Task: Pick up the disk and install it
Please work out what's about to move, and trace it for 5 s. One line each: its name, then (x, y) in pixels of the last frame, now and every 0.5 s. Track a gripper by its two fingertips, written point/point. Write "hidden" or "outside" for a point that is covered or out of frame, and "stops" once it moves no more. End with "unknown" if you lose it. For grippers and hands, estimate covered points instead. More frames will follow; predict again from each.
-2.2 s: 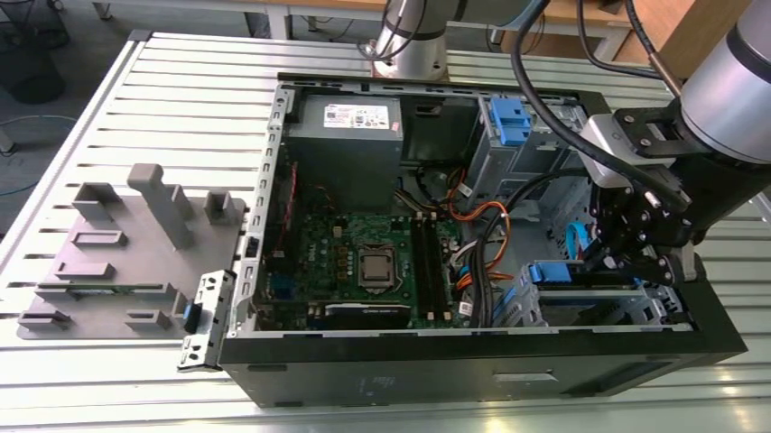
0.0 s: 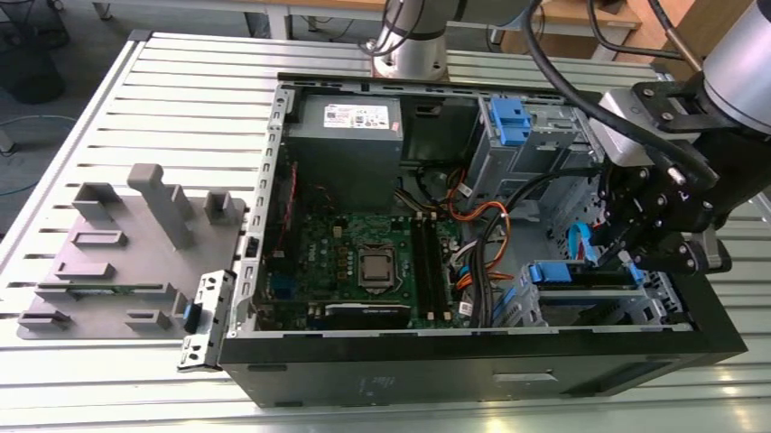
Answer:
black robot gripper: (596, 266)/(592, 243) (596, 265)/(592, 242) (596, 265)/(592, 242) (601, 265)/(596, 242) (610, 265)/(604, 243) (611, 264)/(605, 242) (613, 262)/(607, 241) (615, 260)/(608, 238) stops

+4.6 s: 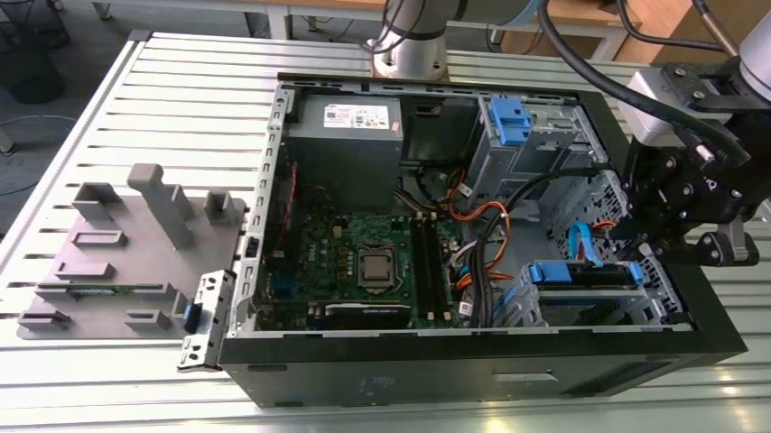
black robot gripper: (618, 257)/(611, 236) (618, 257)/(611, 236) (617, 257)/(609, 235) (616, 256)/(607, 235) (616, 256)/(607, 235) (613, 254)/(606, 232) (611, 250)/(604, 229) (609, 246)/(602, 225) (608, 242)/(600, 221) stops

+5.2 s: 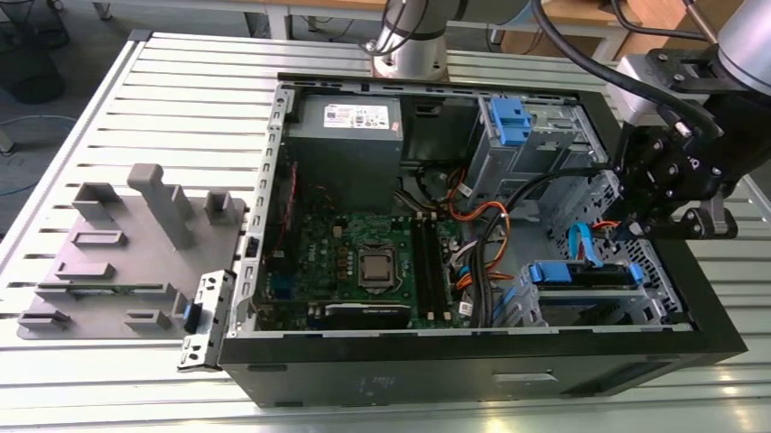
black robot gripper: (611, 238)/(604, 216) (612, 238)/(605, 216) (614, 238)/(607, 217) (616, 239)/(608, 218) (618, 240)/(610, 219) (621, 241)/(613, 219) (624, 242)/(616, 219) stops

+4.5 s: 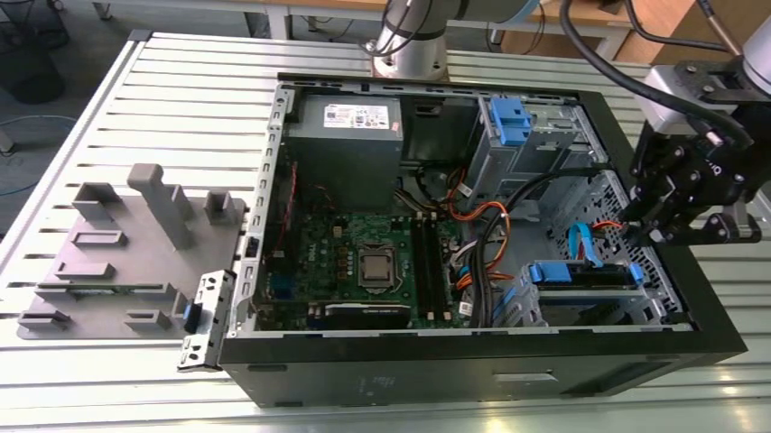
black robot gripper: (629, 242)/(620, 219) (629, 242)/(620, 219) (629, 242)/(620, 219) (628, 239)/(621, 223) (625, 235)/(623, 229) (625, 235)/(623, 229) (621, 235)/(619, 229) (617, 235)/(615, 229) (617, 240)/(615, 234) (618, 244)/(616, 238) (617, 247)/(615, 241)

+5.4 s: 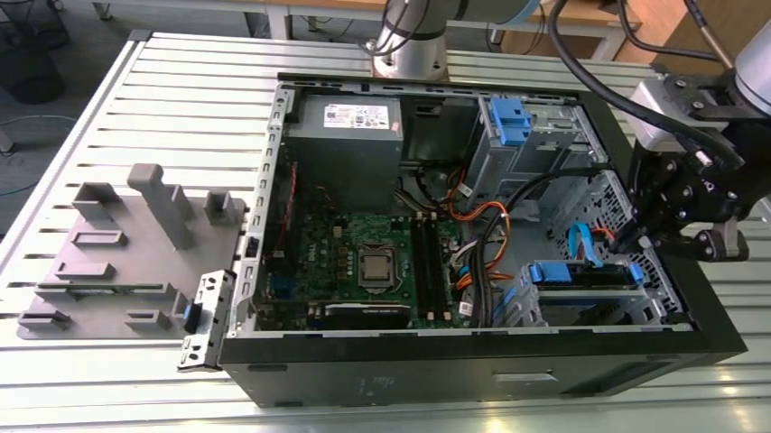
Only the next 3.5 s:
black robot gripper: (616, 249)/(613, 243) (616, 253)/(613, 247) (616, 257)/(614, 251) (617, 262)/(615, 256) (617, 265)/(615, 259) stops

